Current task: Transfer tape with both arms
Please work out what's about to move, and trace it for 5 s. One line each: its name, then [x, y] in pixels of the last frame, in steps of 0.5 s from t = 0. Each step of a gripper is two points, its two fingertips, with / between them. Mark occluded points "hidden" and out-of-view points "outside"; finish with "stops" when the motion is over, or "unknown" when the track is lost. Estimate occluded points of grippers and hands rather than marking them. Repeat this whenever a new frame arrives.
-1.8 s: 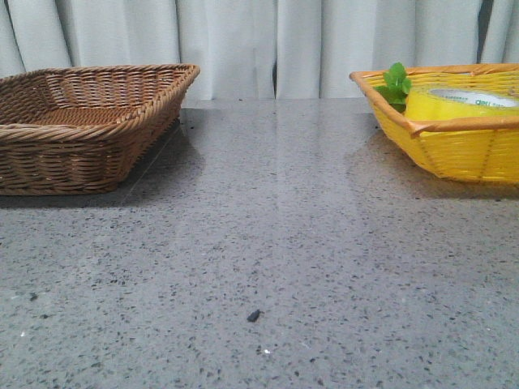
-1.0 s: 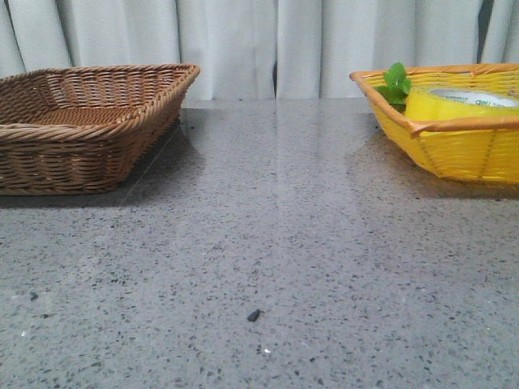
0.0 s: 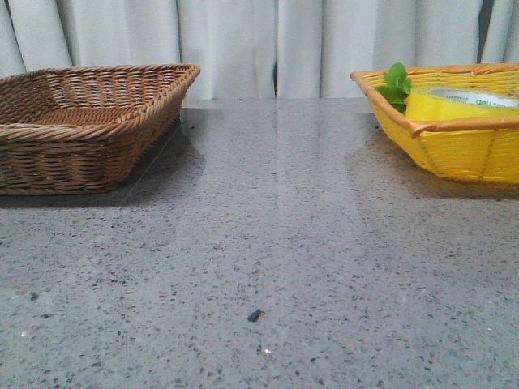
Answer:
yellow tape roll: [464, 114] [464, 114] [464, 114] [464, 114] [464, 114] [464, 114] [464, 114] [464, 114] [470, 87] [361, 31] [281, 79]
right gripper: outside outside outside outside outside outside outside [430, 74]/[472, 83] [423, 63]/[451, 70] outside [225, 97]/[262, 100]

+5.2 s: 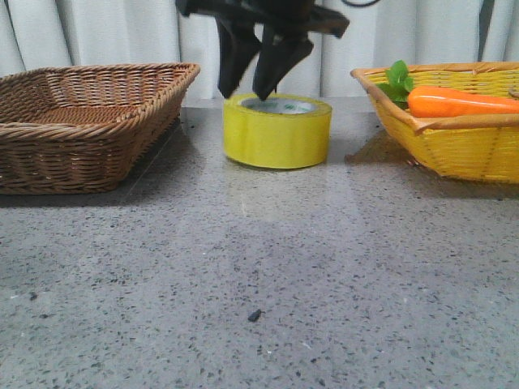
yellow tape roll: [277, 131] [275, 136] [275, 136] [275, 136] [275, 136] [275, 136] [273, 135] [273, 135] [277, 118] [208, 54] [94, 29]
left gripper: outside outside outside [225, 62]/[281, 64] [235, 94]/[287, 101] [248, 102]/[274, 107] [246, 101]/[285, 108] [226, 115]/[281, 121] [220, 105]/[260, 108] [230, 71]/[252, 76] outside

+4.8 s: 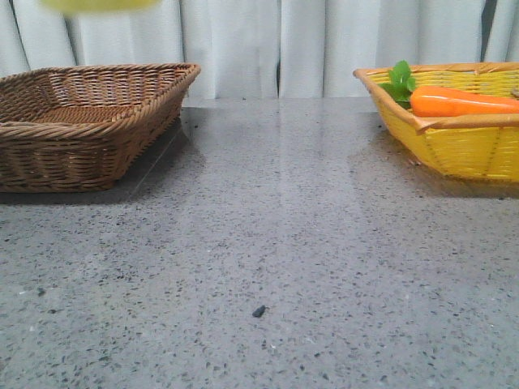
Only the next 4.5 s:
yellow tape roll: [99, 1] [87, 71] [78, 106] [75, 111] stops

